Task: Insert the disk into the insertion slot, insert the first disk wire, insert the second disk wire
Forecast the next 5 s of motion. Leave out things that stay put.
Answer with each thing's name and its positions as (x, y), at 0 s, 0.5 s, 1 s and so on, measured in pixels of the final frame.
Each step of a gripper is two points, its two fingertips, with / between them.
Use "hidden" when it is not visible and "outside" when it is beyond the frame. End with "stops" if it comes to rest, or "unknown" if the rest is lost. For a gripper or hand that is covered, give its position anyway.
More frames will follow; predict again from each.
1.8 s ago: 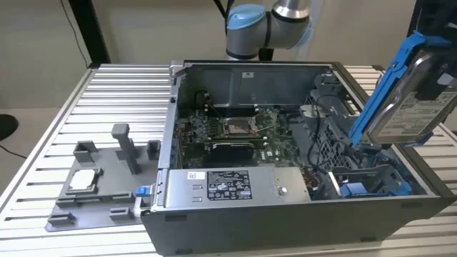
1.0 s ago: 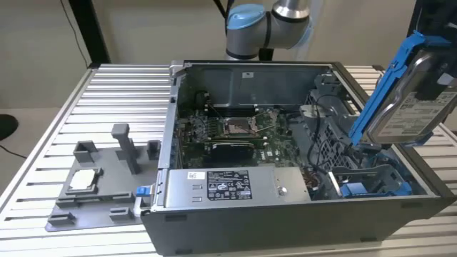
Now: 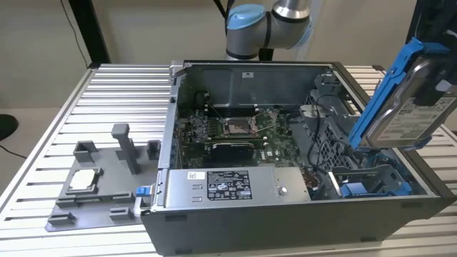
hard disk in blue caddy: (411, 99) (406, 104) (402, 110) (398, 115) (395, 121) (392, 125) (390, 129) (388, 133) (386, 136) (384, 139) (383, 141)
gripper: (415, 94)/(415, 94) (410, 100)/(410, 100) (409, 107)/(409, 107) (407, 115)/(407, 115) (404, 118)/(404, 118) (404, 118)/(404, 118) (402, 121)/(402, 121) (398, 126)/(398, 126) (394, 131)/(394, 131) (392, 135)/(392, 135) (391, 136)/(391, 136)

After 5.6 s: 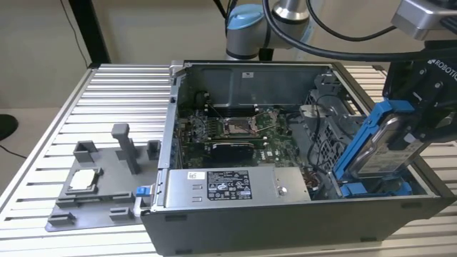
hard disk in blue caddy: (382, 143) (380, 145) (379, 147) (377, 149) (375, 152) (374, 153) (374, 153) (371, 160) (364, 178) (363, 181) (363, 181)
gripper: (390, 137)/(390, 137) (389, 139)/(389, 139) (388, 141)/(388, 141) (385, 144)/(385, 144) (383, 147)/(383, 147) (382, 148)/(382, 148) (382, 148)/(382, 148) (382, 149)/(382, 149) (372, 122)/(404, 167) stops

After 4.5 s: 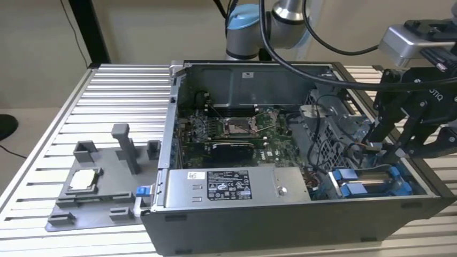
gripper: (372, 122)/(404, 167) (372, 123)/(404, 167) (371, 123)/(403, 168) (371, 123)/(401, 168) (373, 122)/(401, 167) (371, 121)/(398, 166) (370, 121)/(396, 165) (370, 122)/(394, 166) (369, 123)/(391, 167) (367, 123)/(388, 167) (366, 123)/(386, 166)

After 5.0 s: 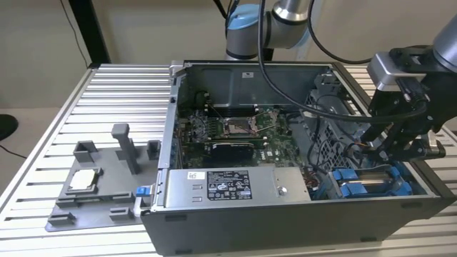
disk power wire with black connector: (373, 146) (371, 147) (370, 148) (371, 150) (372, 152) (373, 153) (373, 155) (374, 157) (376, 160) (377, 162) (378, 164)
gripper: (366, 123)/(386, 166) (366, 123)/(386, 166) (367, 123)/(386, 166) (367, 123)/(386, 166) (371, 148)/(371, 148) (373, 152)/(373, 152) (376, 155)/(376, 155) (377, 158)/(377, 158) (382, 161)/(382, 161) stops

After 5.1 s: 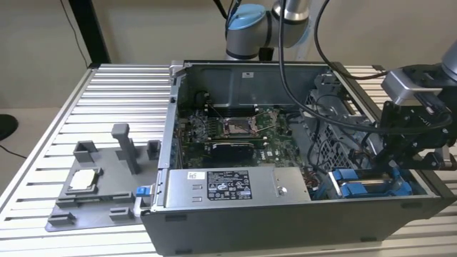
gripper: (382, 164)/(382, 164) (381, 165)/(381, 165) (381, 166)/(381, 166) (380, 167)/(380, 167) (379, 167)/(379, 167) (372, 144)/(397, 186) (376, 137)/(404, 179) (380, 131)/(408, 173) (380, 127)/(406, 169) (380, 121)/(407, 163) (382, 117)/(409, 158)

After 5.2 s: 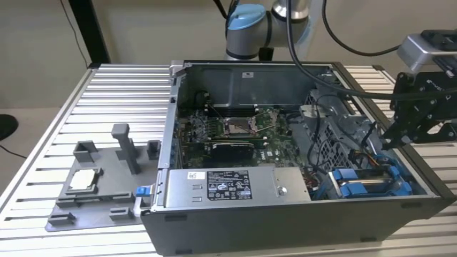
gripper: (384, 116)/(411, 157) (388, 114)/(416, 154) (388, 113)/(414, 152) (390, 116)/(418, 154) (391, 117)/(419, 156) (400, 140)/(400, 140) (400, 140)/(400, 140) (392, 118)/(421, 156) (389, 119)/(418, 157) (386, 121)/(414, 159) (391, 139)/(397, 147)

